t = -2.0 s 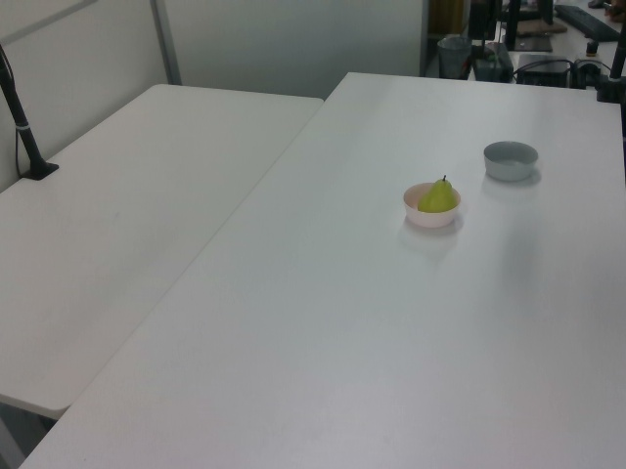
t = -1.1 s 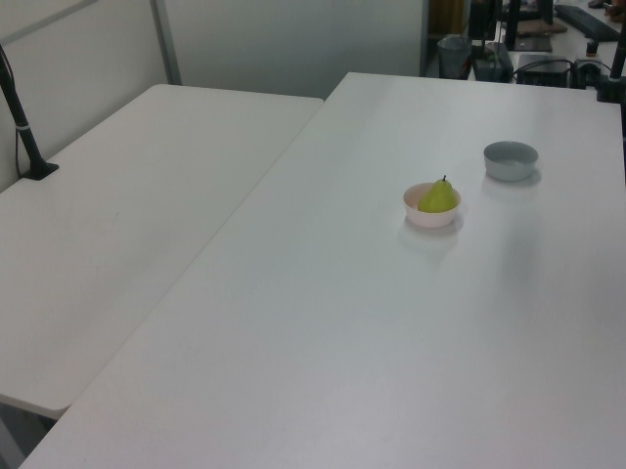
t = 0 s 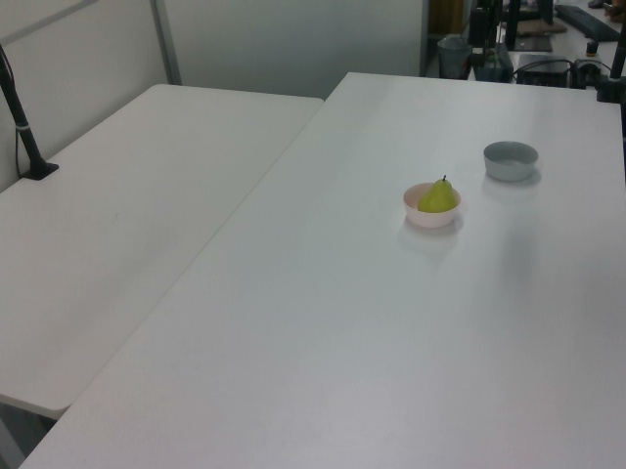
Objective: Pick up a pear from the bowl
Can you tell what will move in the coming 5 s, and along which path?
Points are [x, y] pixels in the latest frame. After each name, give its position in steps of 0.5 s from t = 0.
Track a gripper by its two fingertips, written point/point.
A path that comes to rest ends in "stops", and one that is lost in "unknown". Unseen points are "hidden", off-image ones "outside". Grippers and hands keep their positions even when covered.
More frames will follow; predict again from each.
gripper: [490, 47]/[479, 65] [482, 55]/[472, 73] [465, 70]/[455, 90] [446, 104]/[440, 125] [448, 128]/[445, 150] [448, 153]/[446, 175] [440, 174]/[439, 195] [439, 182]/[439, 201] [437, 186]/[438, 204] stops

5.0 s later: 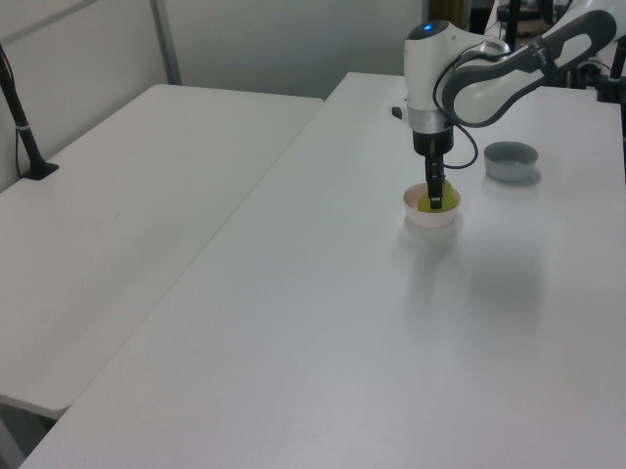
green pear: [437, 200] [436, 199] [433, 190] [432, 164] [438, 137] [444, 121] [445, 120] [445, 122] [441, 128] [433, 142] [432, 157]
gripper: [437, 188]/[438, 204] [437, 188]/[437, 204] [433, 176]/[433, 192] [433, 151]/[432, 166] [441, 123]/[437, 137] [447, 108]/[444, 121] [447, 107]/[444, 121] [447, 109]/[444, 122] [444, 114]/[440, 127] [437, 127]/[433, 141] [436, 143]/[432, 157]

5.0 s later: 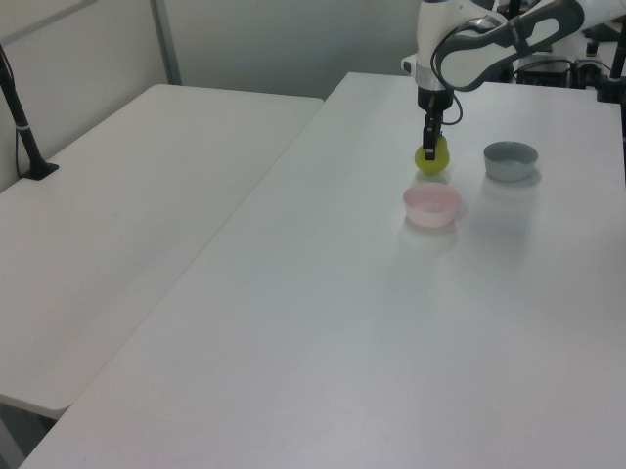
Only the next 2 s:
gripper: [436, 142]/[432, 156] [437, 143]/[433, 159] [432, 121]/[424, 143] [436, 99]/[426, 123] [463, 82]/[453, 105]

